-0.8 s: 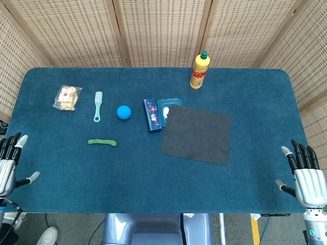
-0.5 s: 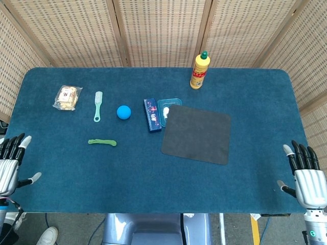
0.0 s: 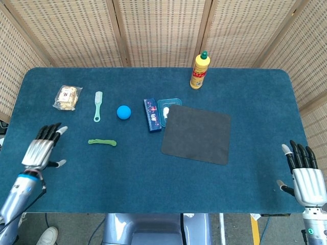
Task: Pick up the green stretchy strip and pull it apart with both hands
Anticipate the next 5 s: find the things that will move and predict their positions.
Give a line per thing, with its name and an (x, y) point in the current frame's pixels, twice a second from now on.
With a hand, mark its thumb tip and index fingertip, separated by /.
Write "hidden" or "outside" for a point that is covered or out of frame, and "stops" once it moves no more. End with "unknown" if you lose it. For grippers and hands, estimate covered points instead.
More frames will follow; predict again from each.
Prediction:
green stretchy strip: (102, 142) (102, 142) (102, 143) (102, 144) (103, 143) (112, 142) (142, 144) (168, 146) (178, 149) (181, 152) (182, 153)
left robot hand: (65, 161)/(67, 127) (85, 149)/(87, 132) (97, 143)/(99, 136) (97, 145)/(99, 139) (97, 145)/(99, 140) (107, 145)/(109, 140) (137, 147)/(139, 142) (163, 149)/(166, 144) (173, 151)/(176, 146) (176, 153)/(179, 149) (177, 154)/(180, 149)
right robot hand: (278, 180)/(283, 144) (279, 181)/(284, 145) (280, 182)/(285, 145) (280, 182)/(284, 146) (279, 182)/(284, 146) (276, 179)/(281, 143) (259, 169)/(258, 138) (231, 161)/(223, 136) (209, 159)/(199, 140) (195, 158)/(186, 145) (193, 157)/(186, 145)

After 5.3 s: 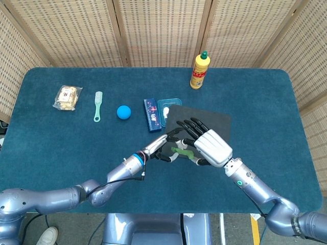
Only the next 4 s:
green stretchy strip: (183, 152) (184, 153) (184, 153) (186, 153) (183, 151) (180, 149) (179, 146) (187, 142) (197, 139)
left robot hand: (178, 153)/(182, 149) (179, 154)/(183, 149) (180, 154)/(183, 149) (180, 154)/(184, 149) (178, 152)/(181, 148) (172, 151)/(174, 146) (162, 148)/(165, 144) (149, 143)/(151, 140) (139, 139)/(142, 137)
right robot hand: (191, 159)/(184, 146) (190, 158)/(186, 148) (189, 157)/(186, 151) (190, 156)/(188, 151) (192, 154)/(189, 150) (195, 151)/(192, 148) (201, 148)/(197, 145) (211, 142)/(207, 138) (219, 137)/(215, 133)

